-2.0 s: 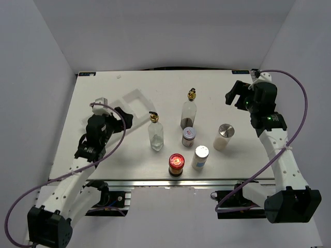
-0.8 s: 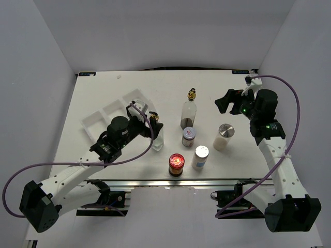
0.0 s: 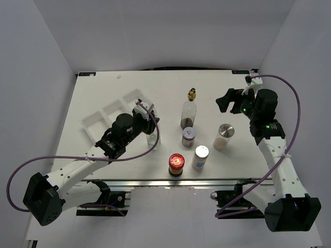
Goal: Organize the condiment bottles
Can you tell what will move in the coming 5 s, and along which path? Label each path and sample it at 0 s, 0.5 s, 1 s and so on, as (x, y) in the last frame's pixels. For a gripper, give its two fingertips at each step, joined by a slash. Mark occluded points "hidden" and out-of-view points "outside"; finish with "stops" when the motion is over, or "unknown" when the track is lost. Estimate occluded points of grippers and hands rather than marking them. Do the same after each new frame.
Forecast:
clear glass bottle with gold spout: (153, 131) (147, 105) (136, 89) (135, 85) (137, 85) (132, 89) stops
gold-spout glass bottle with dark contents: (189, 111) (189, 111) (189, 111) (189, 111) (189, 111) (189, 111) (189, 111) (189, 111) (189, 111) (188, 109) (176, 101)
robot's left gripper: (153, 114)/(159, 118) (146, 81)/(154, 85) (135, 68)/(142, 70) (133, 64)/(139, 67) (138, 67)/(143, 71) (135, 72)/(139, 76) (131, 70)/(141, 80) (123, 74)/(137, 84) (81, 106)/(95, 93) (76, 122)/(87, 108) (74, 124)/(85, 109)
robot's right gripper: (217, 99)/(232, 98) (220, 98)/(237, 98) (225, 97)/(242, 99) (227, 99)/(244, 100) (226, 100)/(243, 102) (226, 102)/(242, 103) (224, 103)/(241, 104) (213, 108)/(227, 99) (190, 108)/(201, 96) (184, 99)/(188, 95) (173, 83)/(177, 79)

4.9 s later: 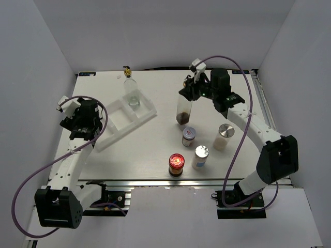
gold-spout glass bottle with dark contents: (185, 104) (151, 91) (145, 94) (141, 96) stops
red-lid sauce jar: (176, 165) (176, 165) (176, 165) (176, 165) (176, 165) (176, 165) (176, 165) (174, 163) (169, 159) (143, 131) (123, 112)
robot's left gripper: (74, 124)/(85, 109) (75, 124)/(87, 109) (78, 122)/(90, 108) (81, 121)/(93, 108) (91, 123)/(104, 111) (141, 131)/(157, 131) (170, 147)/(184, 155) (169, 155)/(182, 166) (166, 153)/(178, 161) (136, 122)/(151, 122) (112, 105)/(126, 100)
robot's right gripper: (179, 91)/(183, 88) (145, 77)/(149, 73) (132, 84)/(136, 80) (132, 86)/(139, 79) (139, 87)/(151, 76) (192, 94)/(209, 91) (209, 100)/(226, 101) (210, 101)/(226, 102) (214, 102)/(231, 104) (223, 101)/(241, 105) (224, 102)/(242, 106)

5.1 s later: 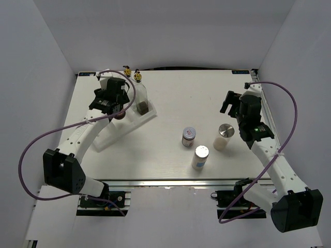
small jar with pale lid: (189, 137) (189, 137) (189, 137) (189, 137) (189, 137) (189, 137) (184, 139) (136, 125) hidden hidden (122, 117)
robot's left gripper: (108, 103)/(122, 97) (105, 98)/(118, 92) (106, 102)/(118, 97) (104, 103)/(116, 97) (102, 101)/(117, 94) (89, 100)/(103, 88) (87, 127)/(99, 113) (84, 131)/(96, 116) (85, 131)/(97, 116) (87, 131)/(99, 117) (88, 131)/(100, 117)
robot's right gripper: (225, 102)/(242, 106) (216, 104)/(232, 103) (197, 115)/(211, 108) (183, 123)/(195, 114) (182, 130)/(194, 121) (183, 136)/(195, 128) (181, 140)/(189, 133) (134, 128)/(140, 117) (122, 120)/(129, 111) (120, 121)/(127, 112) (114, 118)/(124, 106)

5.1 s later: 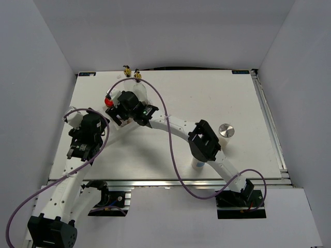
steel-lid glass shaker with beige powder: (223, 137) (223, 137) (223, 137) (223, 137) (223, 137) (224, 136) (220, 131) (207, 123) hidden hidden hidden
robot's left gripper: (89, 131)/(101, 117) (110, 125)/(124, 116) (170, 125)/(186, 132) (210, 118)/(219, 133) (220, 124)/(227, 139) (228, 121)/(236, 135) (229, 121)/(236, 133) (189, 93)/(204, 100) (103, 107)/(118, 99) (79, 112)/(89, 101) (81, 116)/(91, 106)
robot's right gripper: (113, 117)/(123, 105) (151, 117)/(164, 106) (219, 99)/(237, 101) (246, 106)/(262, 116) (245, 106)/(261, 115) (246, 102)/(261, 111) (246, 102)/(262, 111) (240, 104)/(256, 110) (234, 102)/(250, 107) (232, 103)/(247, 108) (226, 108)/(241, 111)

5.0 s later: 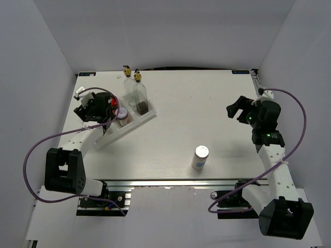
white shaker with blue label: (200, 158) (200, 158) (200, 158) (201, 157) (202, 157) (195, 142) (187, 138) (184, 142) (185, 138) (183, 133) hidden
robot's left gripper: (81, 115)/(91, 105) (80, 117)/(89, 106) (78, 116)/(88, 103) (78, 116)/(89, 104) (78, 106)/(91, 93) (142, 99)/(156, 106) (177, 127)/(179, 146) (187, 130)/(188, 147) (189, 130)/(190, 142) (178, 121)/(185, 129) (108, 117)/(121, 113)
robot's right gripper: (227, 107)/(242, 111) (204, 124)/(218, 122) (192, 144)/(204, 137) (192, 154)/(205, 145) (195, 151)/(206, 146) (189, 138)/(199, 132) (180, 131)/(190, 125) (178, 134)/(186, 128) (175, 130)/(187, 121) (188, 100)/(206, 94) (205, 100)/(223, 99)

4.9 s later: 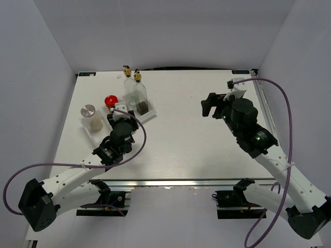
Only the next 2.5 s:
robot's left gripper: (120, 115)/(132, 114) (84, 124)/(94, 116) (84, 124)/(93, 116) (86, 126)/(97, 116) (85, 128)/(98, 116) (85, 120)/(98, 106)
robot's right gripper: (202, 101)/(221, 99) (203, 106)/(219, 105) (203, 106)/(219, 104) (202, 105)/(218, 103) (201, 107)/(216, 104) (202, 109)/(217, 108)

